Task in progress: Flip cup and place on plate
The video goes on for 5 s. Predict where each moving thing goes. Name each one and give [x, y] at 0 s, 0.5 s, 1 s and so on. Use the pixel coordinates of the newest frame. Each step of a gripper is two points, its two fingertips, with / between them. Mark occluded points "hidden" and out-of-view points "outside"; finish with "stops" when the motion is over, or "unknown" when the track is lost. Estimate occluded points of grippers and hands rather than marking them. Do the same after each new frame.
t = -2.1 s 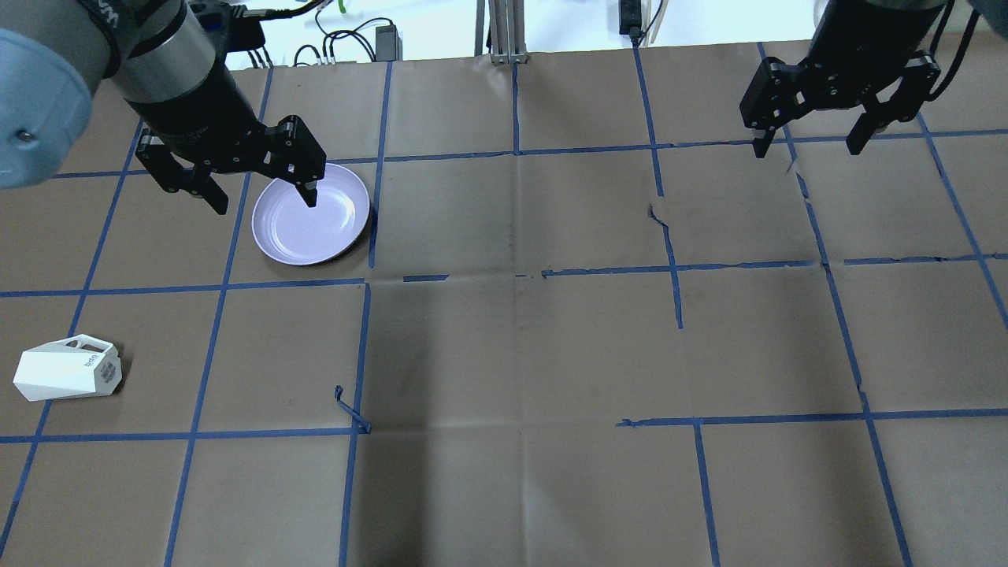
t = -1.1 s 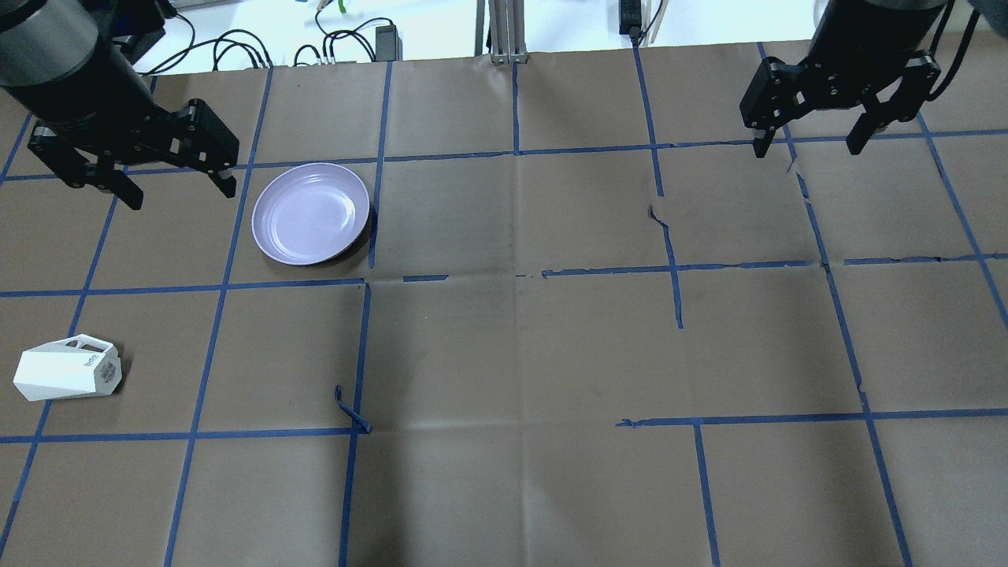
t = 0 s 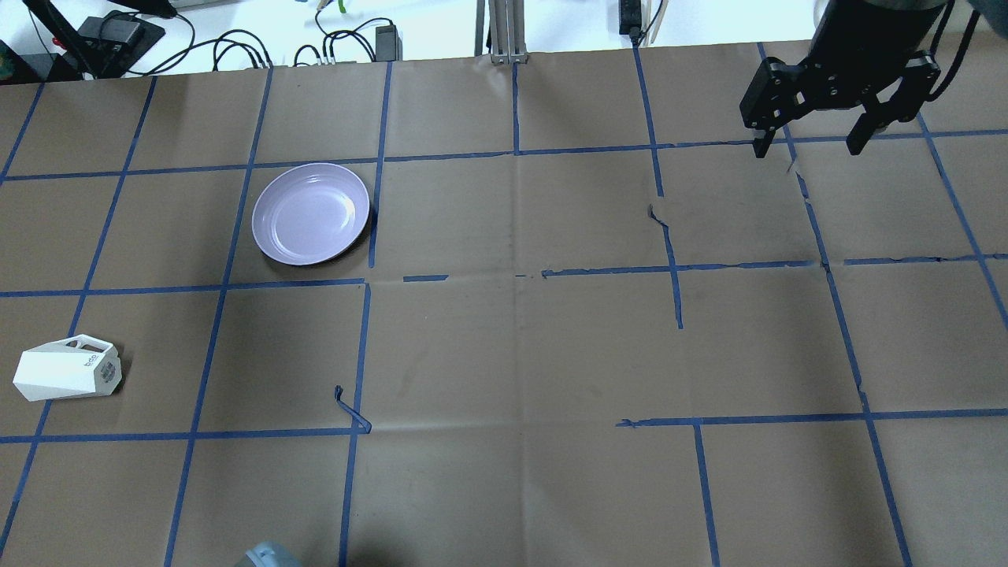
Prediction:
white faceted cup: [68, 370] [68, 370] [68, 370] [68, 370] [68, 370] [68, 370] [62, 362] [56, 354] [54, 314] [96, 260] [159, 224]
robot's left gripper: outside outside outside outside/[0, 335] [5, 351]/[23, 348] [40, 368]/[48, 365] [54, 366]/[57, 365] [49, 348]/[49, 348] [49, 310]/[50, 310] [97, 252]/[99, 252] [180, 212]/[182, 212]

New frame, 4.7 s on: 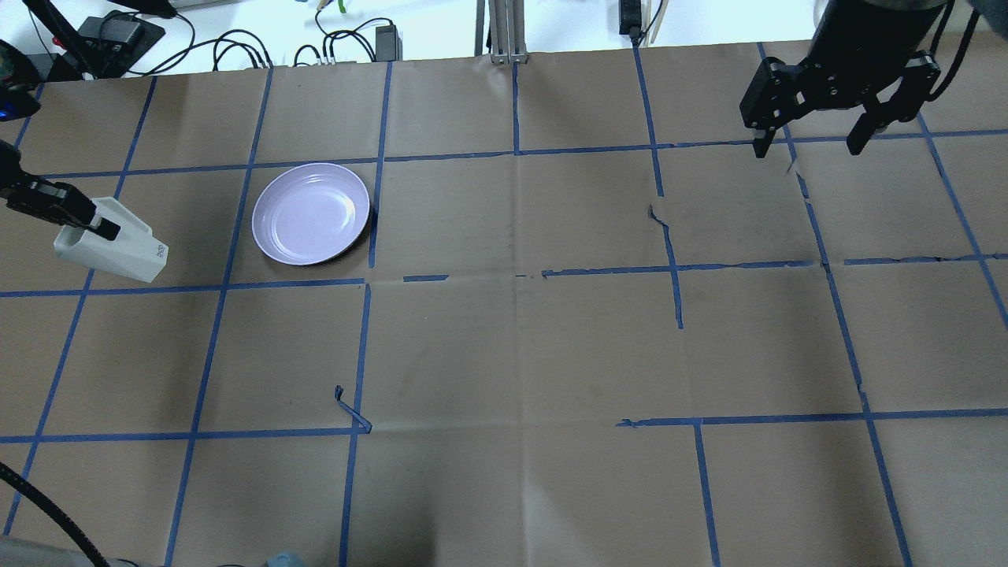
white faceted cup: [112, 243] [181, 216] [260, 198] [279, 203] [288, 212] stops
robot's left gripper: [120, 237]/[121, 238] [209, 201]/[211, 201] [284, 185]/[286, 186] [309, 202]/[311, 203] [314, 211]/[317, 212] [296, 199]/[327, 212] [268, 183]/[326, 196] [252, 187]/[324, 191] [242, 196]/[319, 198] [230, 199]/[311, 199] [221, 197]/[303, 194]

